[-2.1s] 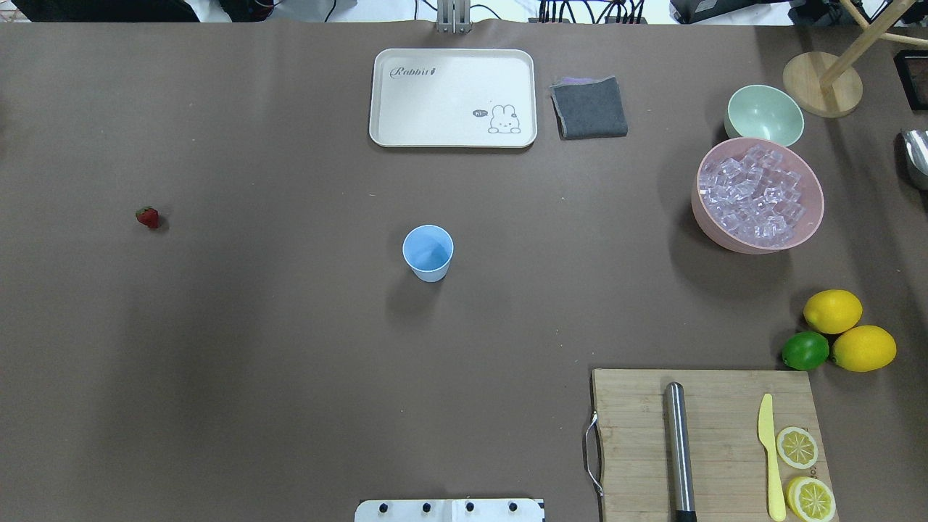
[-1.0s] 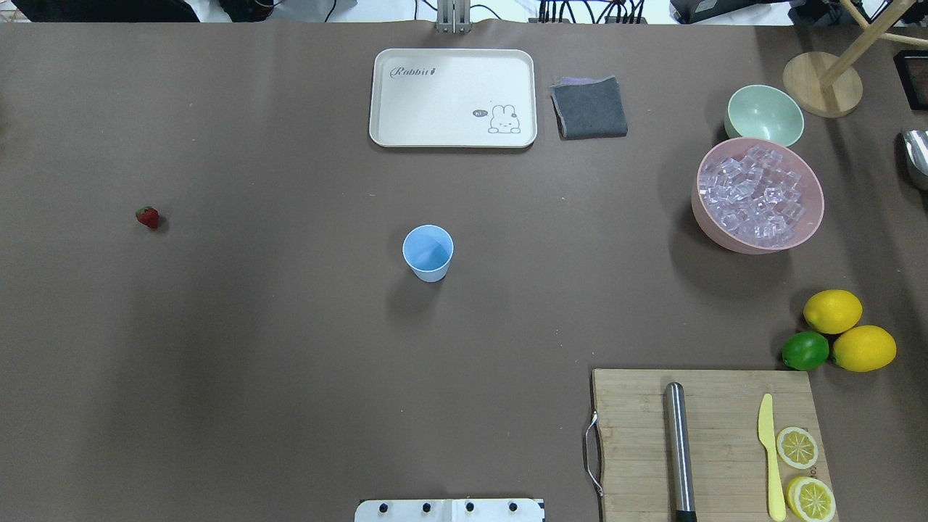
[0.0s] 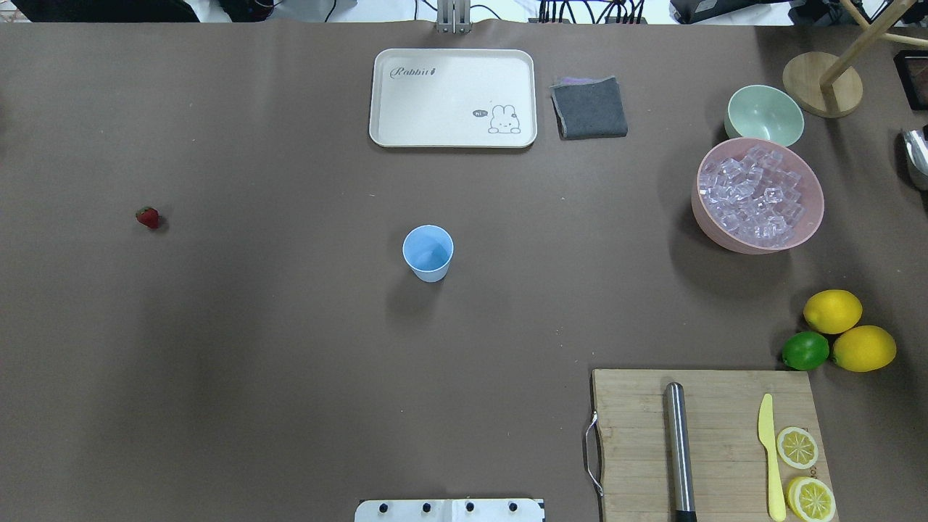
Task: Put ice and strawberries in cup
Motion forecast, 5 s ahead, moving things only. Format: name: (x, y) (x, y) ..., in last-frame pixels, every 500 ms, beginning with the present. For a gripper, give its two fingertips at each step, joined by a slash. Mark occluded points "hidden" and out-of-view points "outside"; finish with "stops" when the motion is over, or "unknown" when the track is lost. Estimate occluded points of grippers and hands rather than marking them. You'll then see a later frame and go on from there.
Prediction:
robot's right gripper: outside (797, 130)/(851, 139) (739, 159)/(791, 168) (735, 194)/(789, 201) (738, 220)/(793, 225) (732, 231)/(786, 236) (731, 234)/(783, 238) (734, 237)/(778, 240) (738, 237)/(770, 239) stops

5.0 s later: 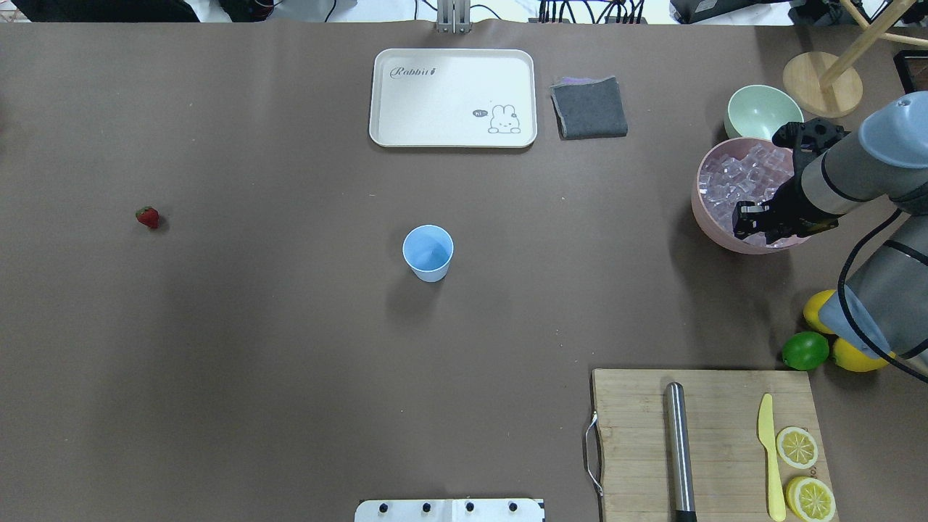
clear ice cube: (751, 236) (739, 206) (700, 164) (610, 168) (513, 194) (449, 230) (426, 248) (425, 255) stops
clear ice cube: (761, 238) (751, 207) (715, 166) (626, 170) (528, 196) (463, 232) (441, 250) (440, 257) stops
robot's right gripper: (738, 235)/(765, 237) (733, 205)/(761, 208) (696, 154)/(725, 157) (602, 153)/(632, 158) (501, 189)/(532, 194) (442, 225)/(471, 230) (421, 237)/(450, 242) (423, 243)/(451, 248) (419, 249)/(447, 254) (418, 247)/(445, 252) (407, 236)/(455, 243)

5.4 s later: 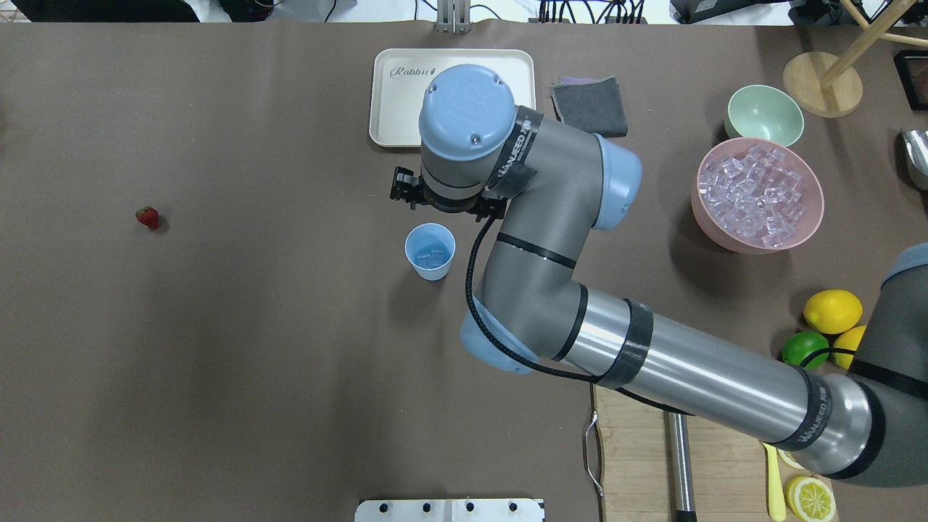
robot's right gripper: (421, 202)/(479, 213) (550, 150)/(611, 155) (673, 182)/(731, 176) (760, 221)/(816, 205) (764, 226)/(816, 208) (747, 219)/(797, 201) (745, 225)/(792, 207) (748, 229)/(791, 212) (752, 231)/(790, 216) stops

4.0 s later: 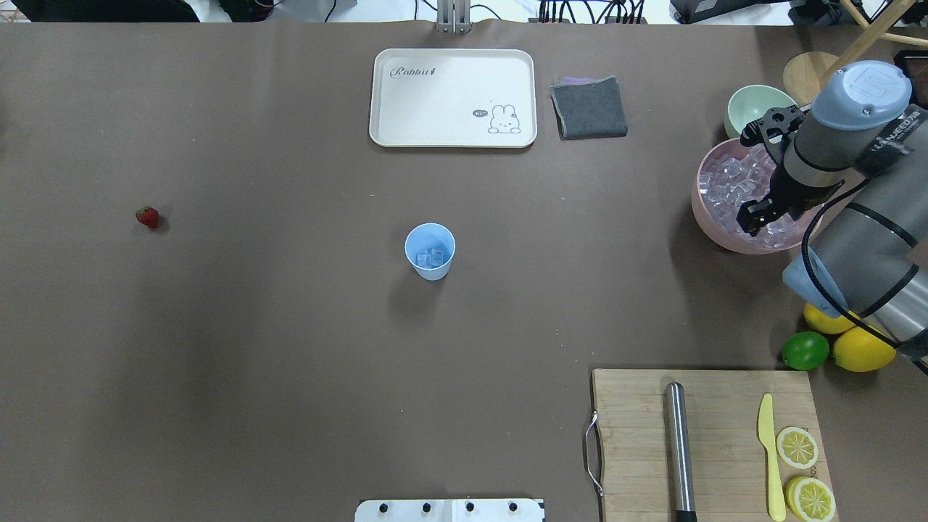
clear ice cube: (776, 226) (776, 227) (776, 229) (773, 226) (761, 216) (709, 181) (603, 187) (518, 205) (467, 224) (439, 236) (432, 245)
robot's right gripper: (752, 231)/(790, 216) (757, 232)/(789, 219) (759, 230)/(785, 220) (762, 227)/(779, 221) (752, 215)/(769, 208) (697, 183)/(715, 177) (596, 181)/(616, 179) (501, 204)/(522, 203) (449, 223)/(469, 222) (427, 232)/(446, 231) (423, 239)/(442, 238)

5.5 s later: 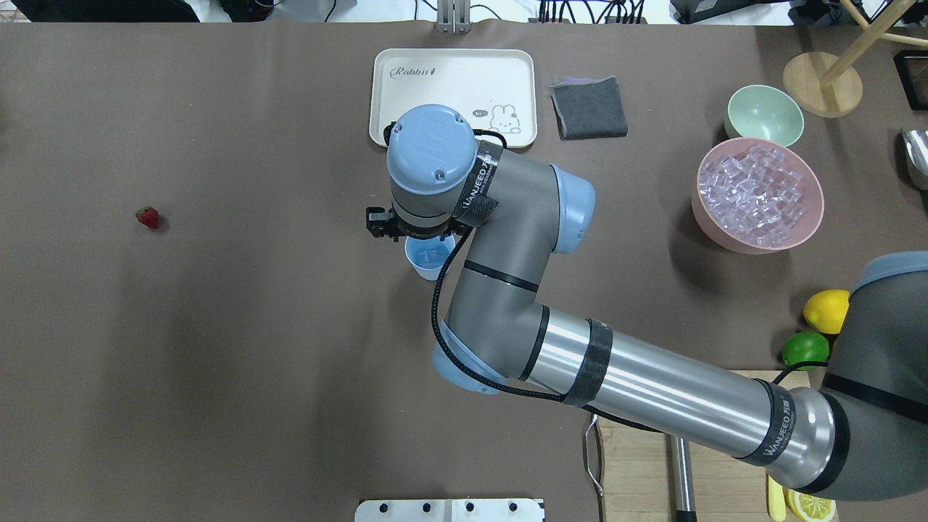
robot's right gripper: (400, 234)/(440, 233) (428, 192)/(471, 191) (567, 146)/(607, 143) (701, 132)/(739, 127) (757, 174)/(798, 165) (752, 217)/(794, 206) (746, 235)/(788, 223) (740, 247)/(783, 233) stops

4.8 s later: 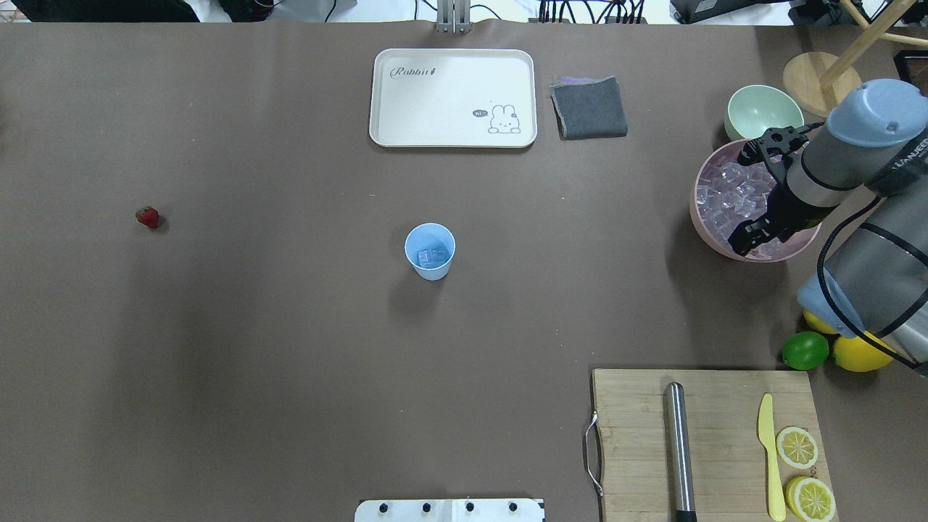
clear ice cube: (767, 248) (768, 241) (770, 243) (769, 235) (768, 227) (738, 193) (663, 177) (584, 187) (502, 209) (450, 222) (434, 229)
robot's right gripper: (739, 253)/(777, 238) (745, 248)/(784, 232) (749, 248)/(785, 233) (753, 244)/(773, 236) (757, 235)/(771, 229) (727, 192)/(742, 187) (659, 171)/(675, 167) (573, 187)/(590, 185) (493, 211)/(510, 209) (435, 228)/(453, 227) (428, 230)/(445, 229)

